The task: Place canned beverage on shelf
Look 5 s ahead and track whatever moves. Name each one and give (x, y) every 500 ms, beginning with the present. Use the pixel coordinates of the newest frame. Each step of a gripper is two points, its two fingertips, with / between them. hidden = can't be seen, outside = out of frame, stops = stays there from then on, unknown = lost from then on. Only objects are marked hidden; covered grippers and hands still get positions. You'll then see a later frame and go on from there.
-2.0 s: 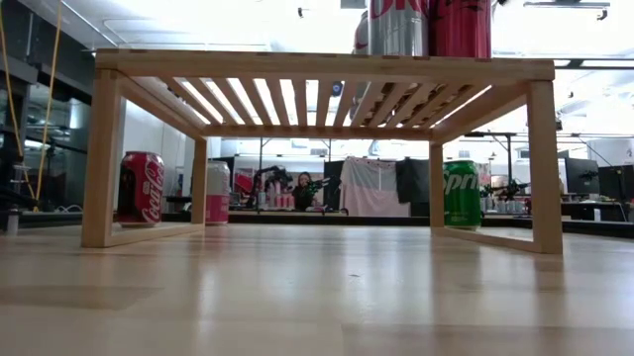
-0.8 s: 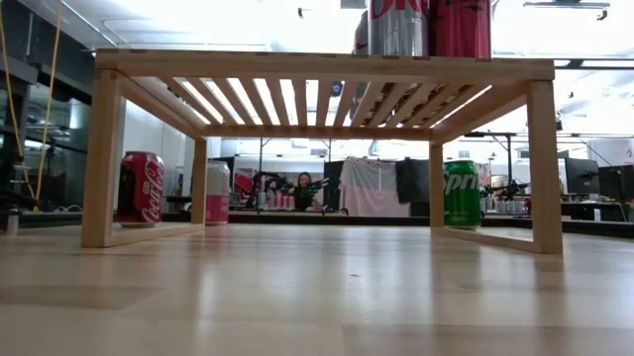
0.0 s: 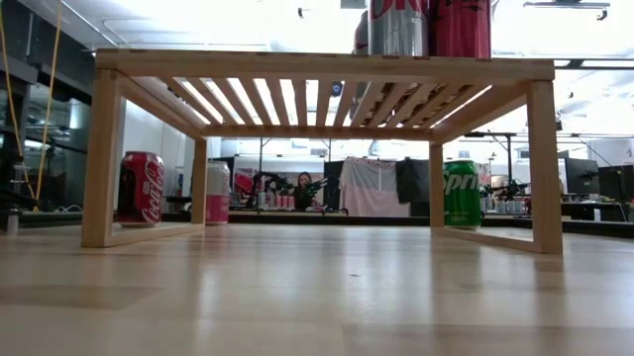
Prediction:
robot's right gripper: outside outside outside outside outside outside outside outside outside outside outside/(311, 5)

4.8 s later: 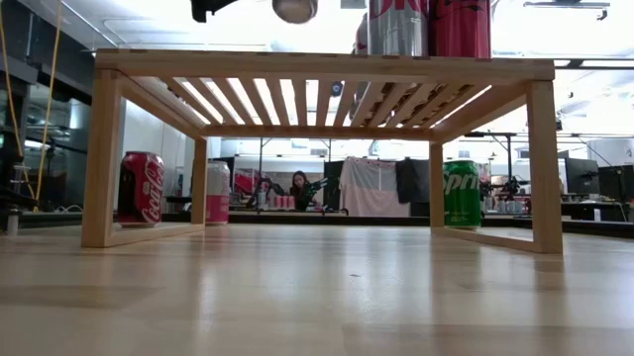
green Sprite can: (295, 5) (298, 31) (295, 55) (294, 57) (293, 18) (266, 5) hidden hidden (231, 5) (270, 29) (306, 52)
robot's left gripper: outside outside outside outside outside outside outside outside outside (266, 48)/(271, 19) (308, 76)/(317, 54)
robot's right gripper: outside (278, 10)/(309, 27) (270, 39)/(304, 50) (268, 42)/(302, 53) outside/(294, 7) outside outside outside outside outside outside

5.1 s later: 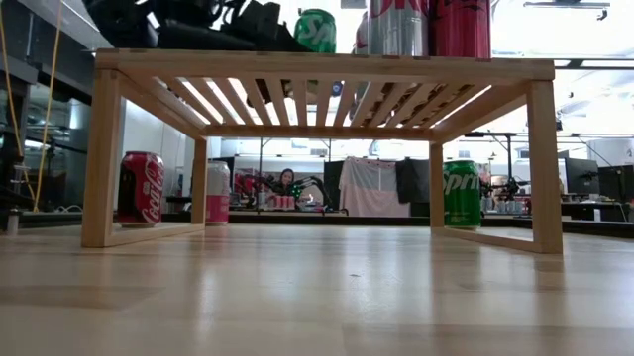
green Sprite can: (313, 56) (328, 71) (324, 72) (321, 73) stops
robot's left gripper: (311, 80)/(322, 59) (325, 94)/(338, 76) (323, 98)/(340, 70) (320, 81)/(336, 51) (304, 36)/(316, 1) (280, 5)/outside (283, 25)/(283, 24) (297, 81)/(297, 81) (306, 83)/(306, 83) (280, 26)/(280, 26) outside

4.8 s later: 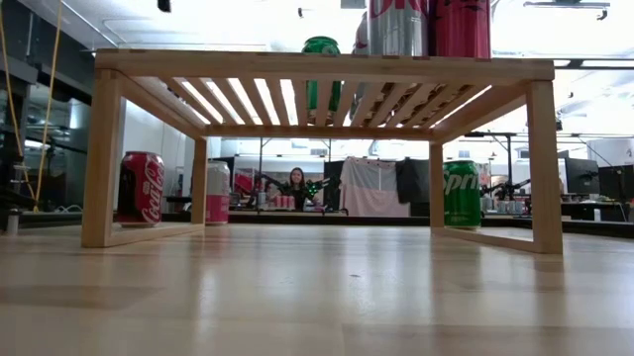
robot's right gripper: outside (458, 4)/(490, 15) (452, 111)/(487, 120) (442, 146)/(478, 160) (439, 160)/(477, 171) (438, 180)/(477, 187) (468, 184)/(500, 183) (437, 30)/(460, 44) outside outside outside

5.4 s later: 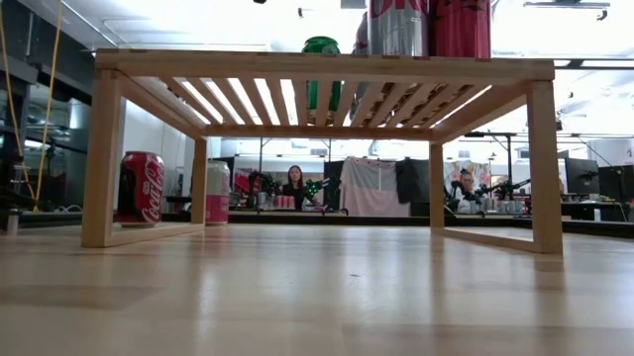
robot's right gripper: outside outside outside outside outside outside outside outside outside/(290, 23) (262, 20)/(289, 48) (258, 15)/(292, 49)

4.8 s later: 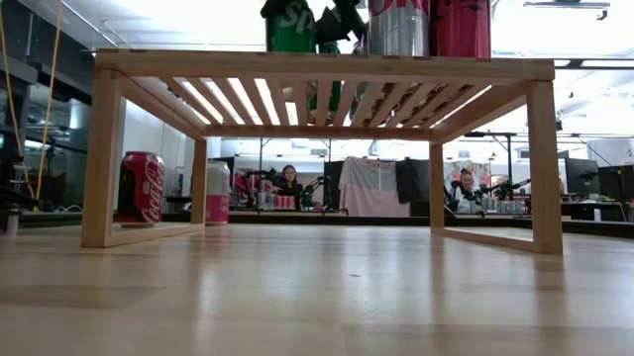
green Sprite can: (291, 44) (293, 45) (293, 45) (293, 45) (296, 45) (304, 44) (313, 48) (322, 53) stops
robot's left gripper: outside outside outside (261, 30)/outside (296, 51)/(307, 16) (303, 33)/(315, 3) (333, 37)/(346, 11) (319, 49)/(336, 29) (316, 53)/(338, 27) (321, 40)/(343, 10) (310, 3)/outside
robot's right gripper: (262, 21)/(290, 49) (255, 8)/(289, 44) outside outside outside stops

